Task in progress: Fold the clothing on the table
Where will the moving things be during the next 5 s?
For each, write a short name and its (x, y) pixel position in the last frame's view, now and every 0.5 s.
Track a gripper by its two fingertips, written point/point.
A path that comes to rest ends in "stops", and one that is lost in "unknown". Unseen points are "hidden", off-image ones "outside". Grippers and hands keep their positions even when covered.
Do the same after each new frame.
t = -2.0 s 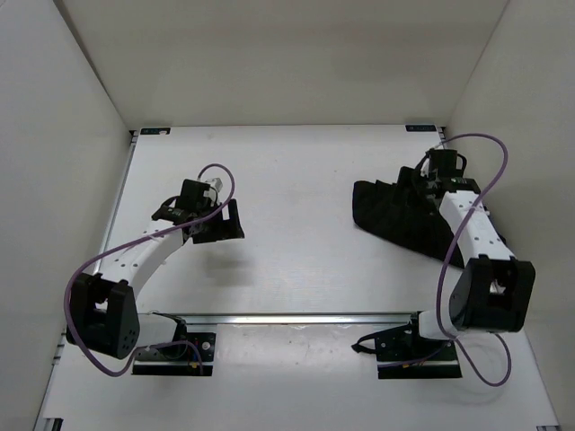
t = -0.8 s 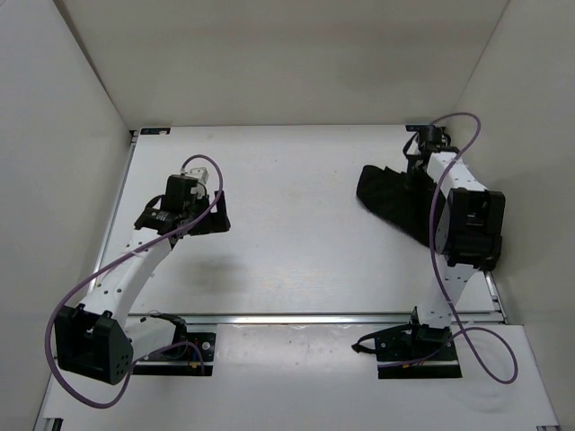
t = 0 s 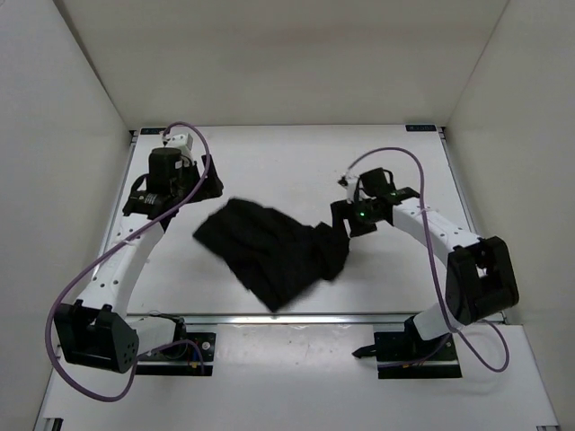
black pleated skirt: (273, 251) (293, 298) (294, 300) (294, 300) (294, 300) (300, 294) (327, 230) (352, 152) (323, 183) (294, 218) (294, 231)
robot's left gripper: (194, 188)/(224, 183) (221, 214)/(249, 211) (229, 224)/(256, 223) (231, 224)/(257, 223) (230, 224)/(257, 223) (230, 224)/(256, 223) (242, 196)/(267, 196) (245, 191)/(269, 191) (243, 197)/(266, 194) (248, 184)/(271, 181) (263, 201)/(287, 199)
robot's right gripper: (332, 240)/(347, 235) (338, 222)/(361, 218) (364, 244)/(391, 249) (374, 253)/(402, 265) (377, 250)/(400, 261) (384, 250)/(384, 251) (362, 139)/(362, 140) (353, 154)/(353, 154) (296, 120)/(296, 120) (357, 138)/(357, 138) (367, 196)/(368, 196)

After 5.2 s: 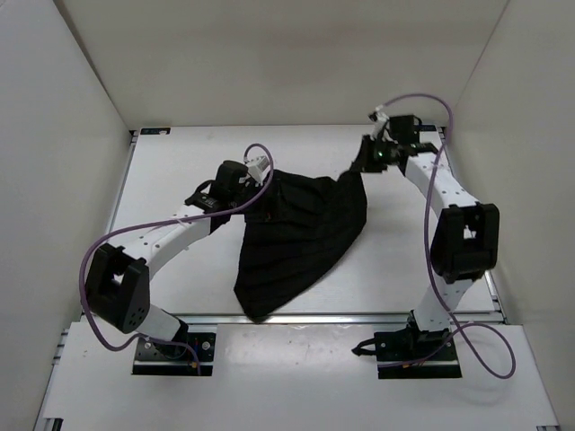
black pleated skirt: (296, 234) (293, 217) (290, 199) (303, 209) (322, 227) (340, 245) (339, 247) (335, 248) (338, 248) (344, 245) (337, 250)
robot's left gripper: (272, 216)/(295, 214) (220, 178)/(245, 171) (210, 179)/(235, 170) (208, 173)/(234, 163) (231, 183)/(256, 175) (266, 214)/(289, 209) (283, 220)/(303, 215) (295, 223)/(302, 221) (324, 211)/(324, 211) (292, 190)/(313, 189) (293, 190)/(313, 185)
robot's right gripper: (350, 170)/(350, 170) (319, 87)/(319, 87) (263, 201)/(263, 201) (403, 136)/(403, 136) (372, 201)/(372, 202) (368, 162)/(368, 162) (356, 171)/(356, 171) (358, 168)/(358, 168) (358, 166)/(358, 166) (373, 160)/(374, 160) (340, 172)/(340, 172)

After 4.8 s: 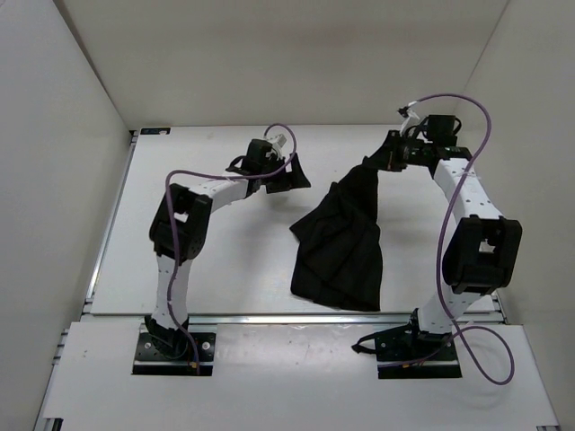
black pleated skirt: (343, 245) (325, 259) (330, 260) (331, 260) (329, 258) (301, 180) (313, 156) (304, 223) stops
robot's left gripper: (288, 190)/(309, 186) (296, 191)/(313, 186) (281, 197)/(298, 191) (290, 204)/(306, 199) (298, 206)/(298, 206) (271, 101)/(271, 101) (272, 137)/(272, 137) (262, 199)/(262, 199) (266, 199)/(266, 199) (267, 197)/(268, 197) (263, 195)/(263, 195)
robot's right gripper: (362, 166)/(363, 166) (319, 186)/(319, 186) (334, 179)/(334, 179) (329, 182)/(329, 182) (330, 182)/(330, 182) (373, 112)/(373, 112) (382, 154)/(382, 154) (361, 202)/(372, 206) (355, 235)/(368, 242) (349, 228)/(357, 234) (354, 214)/(354, 214)

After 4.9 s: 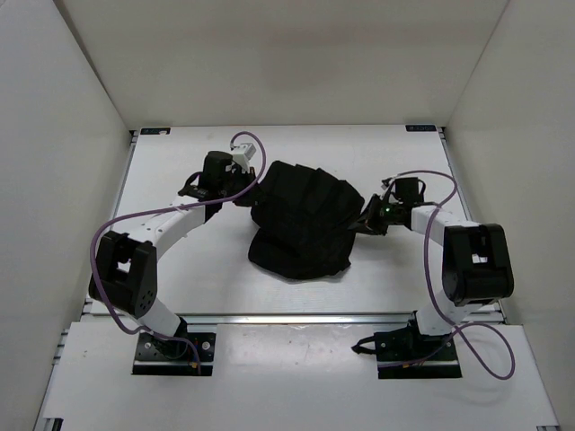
black pleated skirt: (305, 222) (303, 234) (301, 246) (299, 255) (303, 216) (308, 174) (303, 158) (282, 245) (305, 186) (325, 139) (299, 242)
robot's left gripper: (266, 197)/(266, 197) (254, 97)/(254, 97) (254, 158)/(254, 158) (238, 234)/(238, 234) (240, 239)/(241, 239) (251, 139)/(251, 139) (249, 123)/(249, 123) (229, 223)/(229, 223) (258, 128)/(258, 128) (258, 140)/(259, 140) (236, 251)/(236, 251)
robot's right gripper: (350, 228)/(350, 228) (383, 85)/(383, 85) (380, 168)/(380, 168) (354, 246)/(354, 246) (351, 242)/(351, 242) (374, 130)/(374, 130) (381, 136)/(381, 136) (340, 260)/(340, 260) (361, 122)/(361, 122) (367, 134)/(367, 134) (356, 264)/(356, 264)

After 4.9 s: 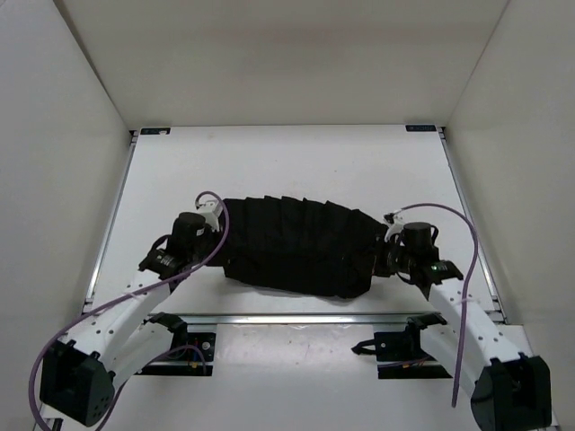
black pleated skirt: (298, 246) (303, 221) (308, 204) (311, 191) (311, 190) (314, 197) (303, 208) stops
robot's left gripper: (236, 251)/(236, 251) (245, 216)/(246, 216) (260, 176)/(260, 176) (260, 161)/(263, 160) (244, 171)/(267, 167) (260, 193)/(260, 193) (246, 220)/(247, 220) (228, 217)/(255, 213) (230, 218)/(245, 215) (248, 213)/(250, 213) (265, 215)/(268, 215)
robot's right gripper: (355, 266)/(355, 266) (358, 233)/(358, 233) (359, 192)/(359, 192) (359, 179)/(359, 179) (351, 187)/(373, 192) (331, 206)/(350, 207) (357, 218)/(381, 223) (351, 209)/(373, 215) (354, 205)/(356, 205) (347, 188)/(347, 188) (286, 191)/(286, 191)

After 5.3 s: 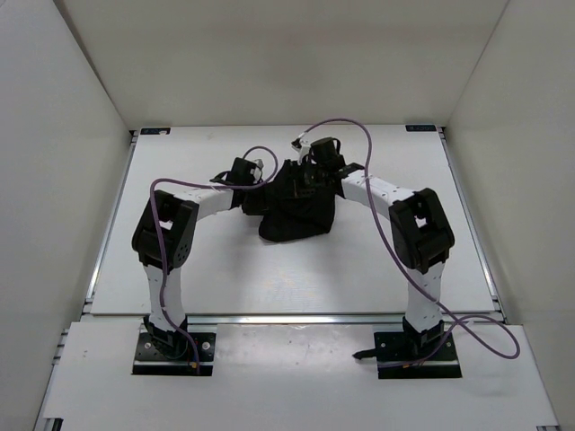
robot's left gripper: (267, 215)/(269, 214) (264, 216)/(271, 214) (238, 205)/(258, 197) (250, 200)/(258, 197) (241, 204)/(251, 198) (240, 201)/(259, 190) (268, 194)/(284, 183) (283, 199)/(288, 196) (277, 193)/(277, 193) (260, 197)/(268, 192) (260, 203)/(275, 197)
robot's right gripper: (278, 199)/(278, 199) (265, 208)/(277, 207) (277, 180)/(295, 177) (313, 194)/(316, 194) (281, 194)/(283, 193) (265, 200)/(277, 197) (322, 174)/(331, 174) (316, 202)/(322, 202) (321, 205)/(321, 205) (320, 208)/(321, 208) (312, 200)/(318, 200)

